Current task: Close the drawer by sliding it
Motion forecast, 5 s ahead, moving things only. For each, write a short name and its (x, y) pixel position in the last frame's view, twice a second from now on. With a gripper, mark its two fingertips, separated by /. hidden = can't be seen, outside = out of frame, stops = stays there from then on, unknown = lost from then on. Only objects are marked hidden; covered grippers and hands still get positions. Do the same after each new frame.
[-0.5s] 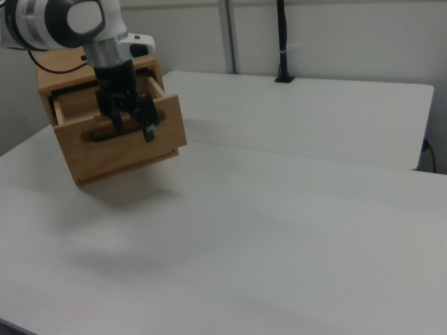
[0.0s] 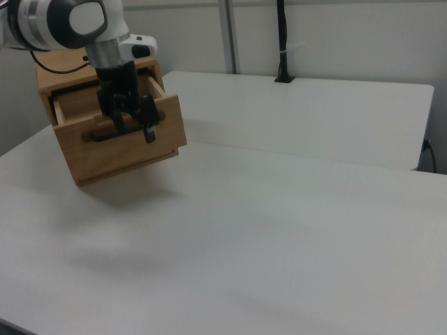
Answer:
wooden drawer with black handle: (117, 128) (117, 128) (117, 128) (117, 128) (117, 128) (117, 128) (117, 128) (117, 128) (115, 124) (114, 120) (112, 115)
gripper: (151, 141)/(125, 134) (151, 141)/(125, 135) (152, 142)/(126, 135) (152, 142)/(126, 135) (152, 142)/(126, 135) (153, 143)/(127, 136) (150, 143)/(135, 139) (145, 146)/(143, 145) (140, 159)/(139, 159) (128, 149)/(127, 149) (127, 131)/(126, 131)

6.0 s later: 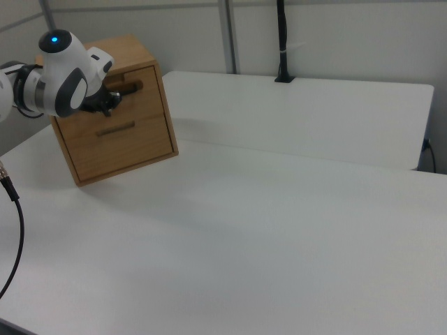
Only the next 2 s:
gripper: (109, 114)/(109, 114) (114, 115)/(114, 115) (137, 135)/(136, 135) (136, 142)/(136, 142) (144, 142)/(141, 142)

